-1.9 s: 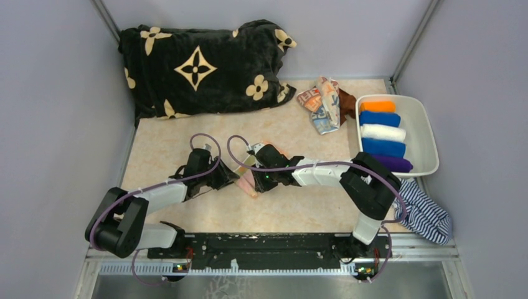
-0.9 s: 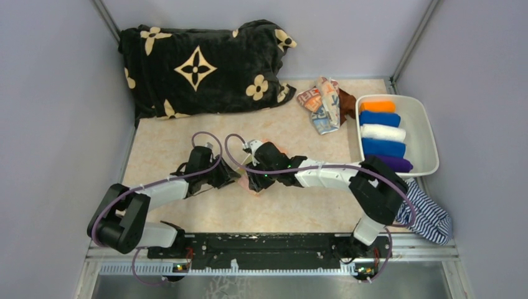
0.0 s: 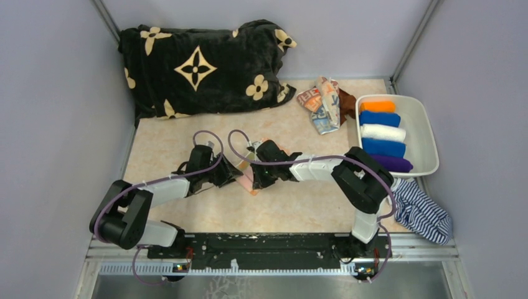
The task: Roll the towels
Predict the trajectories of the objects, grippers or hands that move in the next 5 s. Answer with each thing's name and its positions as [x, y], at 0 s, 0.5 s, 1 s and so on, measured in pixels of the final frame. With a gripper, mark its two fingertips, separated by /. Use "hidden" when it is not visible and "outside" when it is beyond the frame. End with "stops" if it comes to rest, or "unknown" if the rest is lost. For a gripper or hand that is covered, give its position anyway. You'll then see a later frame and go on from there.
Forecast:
robot's left gripper: [235, 179]/[242, 174] [230, 181]/[236, 175] [235, 177]/[238, 173] [235, 177]/[235, 176] [233, 178]/[234, 178] [233, 178]/[233, 178] [232, 179]/[232, 179] [221, 181]/[230, 172] [223, 187]/[232, 179] [230, 180]/[235, 176] [233, 178]/[238, 174]
robot's right gripper: [255, 187]/[255, 186] [255, 187]/[255, 186] [254, 187]/[254, 187] [253, 190]/[258, 187] [246, 192]/[251, 185] [247, 195]/[252, 188] [249, 191]/[250, 189] [248, 191]/[249, 191] [247, 188]/[248, 188] [249, 189]/[250, 189] [251, 183]/[257, 180]

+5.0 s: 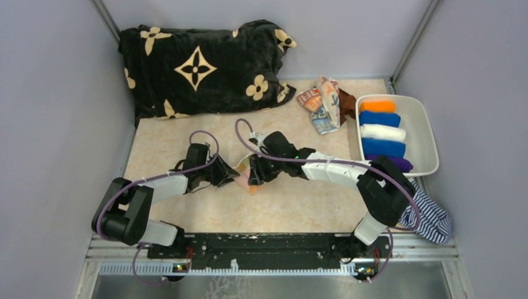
robot's left gripper: [233, 178]/[238, 174] [234, 178]/[238, 174] [233, 178]/[240, 173] [223, 181]/[233, 172] [227, 188]/[236, 180] [234, 183]/[239, 178] stops
robot's right gripper: [249, 183]/[255, 179] [249, 191]/[255, 184] [251, 191]/[253, 188] [248, 195]/[249, 195] [247, 196]/[248, 196] [251, 191]/[257, 191] [244, 193]/[252, 186] [250, 197]/[256, 190] [247, 193]/[254, 184] [244, 191]/[250, 184] [246, 195]/[250, 189]

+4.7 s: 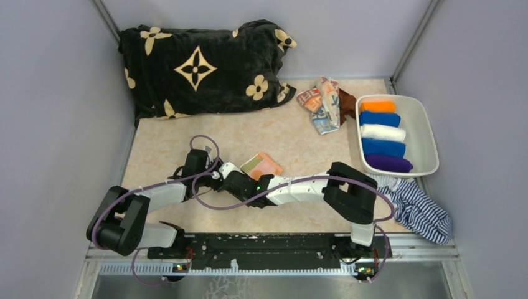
orange and pink patterned towel: [257, 176] [257, 176] [257, 177] [258, 180] [261, 183] [262, 183] [262, 183] [261, 184] [259, 186] stops
robot's left gripper: [234, 183]/[240, 177] [233, 183]/[240, 176] [224, 186]/[234, 176] [233, 188]/[240, 180] [241, 187]/[248, 181] [241, 186]/[247, 181] [241, 185]/[247, 181] [241, 185]/[248, 179] [233, 190]/[243, 181] [238, 193]/[245, 185] [245, 190]/[249, 186]
robot's right gripper: [246, 195]/[251, 188] [248, 191]/[248, 190] [249, 190]/[249, 190] [252, 190]/[252, 191] [256, 194]/[257, 194] [255, 192]/[262, 189] [248, 196]/[259, 187] [254, 197]/[259, 193] [252, 201]/[255, 198] [252, 201]/[254, 201] [253, 199]/[259, 199]

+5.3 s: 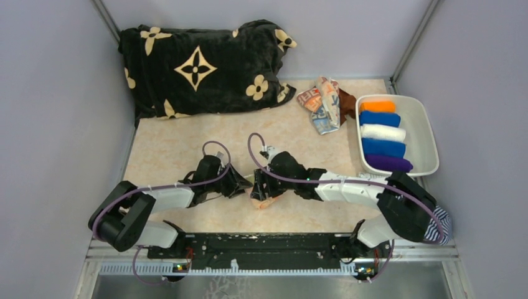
orange and pink patterned towel: [263, 190] [261, 189] [254, 188] [250, 188] hidden hidden hidden hidden hidden hidden hidden
robot's left gripper: [247, 189]/[252, 184] [247, 189]/[253, 184] [243, 191]/[248, 186] [229, 193]/[238, 183] [230, 194]/[238, 186] [236, 190]/[242, 183] [238, 189]/[244, 182] [240, 188]/[247, 180] [233, 184]/[241, 173] [210, 151]/[222, 141] [194, 136]/[213, 131]
robot's right gripper: [251, 195]/[263, 190] [250, 201]/[263, 193] [257, 200]/[261, 196] [246, 198]/[249, 197] [246, 198]/[248, 198] [249, 196]/[260, 190] [241, 198]/[253, 183] [247, 196]/[254, 186] [249, 191]/[253, 185] [278, 172]/[283, 167] [356, 123]/[363, 120]

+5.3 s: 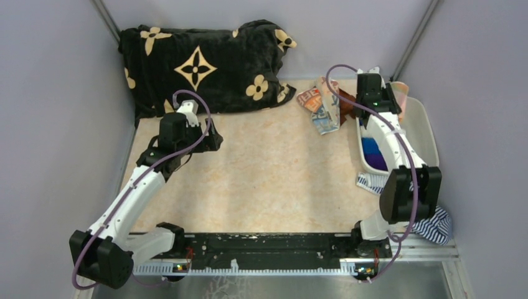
orange and pink patterned towel: [398, 99] hidden hidden hidden hidden hidden hidden [408, 121] stops
RABBIT print towel: [322, 105] [322, 105] [322, 105] [322, 105] [322, 105] [322, 105] [322, 105] [322, 105] [320, 106] [309, 108] [268, 154]
brown towel: [342, 104] [342, 104] [342, 104] [342, 104] [342, 104] [342, 104] [342, 104] [342, 104] [341, 105] [336, 103] [332, 103]
robot's left gripper: [200, 139]/[220, 138] [202, 145]/[222, 144] [201, 147]/[222, 146] [201, 145]/[222, 144] [201, 146]/[222, 145] [200, 146]/[221, 145] [200, 145]/[221, 144] [196, 144]/[216, 142] [196, 145]/[216, 142] [202, 145]/[220, 143] [211, 168]/[225, 163]
robot's right gripper: [394, 112]/[401, 110] [411, 119]/[417, 116] [414, 124]/[421, 122] [404, 127]/[410, 125] [401, 128]/[407, 126] [400, 125]/[413, 121] [399, 111]/[417, 108] [339, 97]/[357, 95] [330, 104]/[332, 104] [300, 106]/[301, 106] [240, 165]/[249, 158]

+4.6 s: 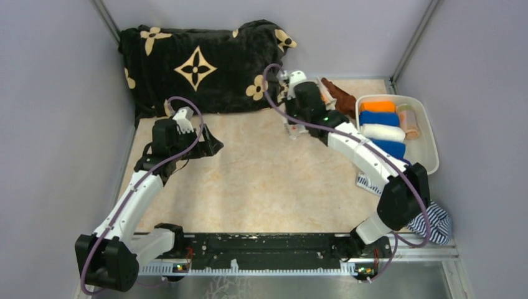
RABBIT print towel: [308, 108] [265, 156] [254, 168] [256, 170] stops
robot's left gripper: [204, 146]/[222, 144] [214, 172]/[228, 167] [233, 187]/[248, 183] [224, 183]/[240, 177] [218, 180]/[234, 173] [220, 164]/[237, 157] [193, 135]/[211, 130] [194, 139]/[209, 139] [196, 141]/[209, 141] stops
robot's right gripper: [287, 111]/[288, 111] [246, 166]/[257, 158] [293, 144]/[305, 139] [291, 146]/[303, 145] [303, 185]/[316, 186] [311, 174]/[325, 176] [316, 145]/[331, 144] [318, 138]/[326, 135] [317, 143]/[322, 140] [318, 143]/[320, 142] [318, 143]/[319, 143]

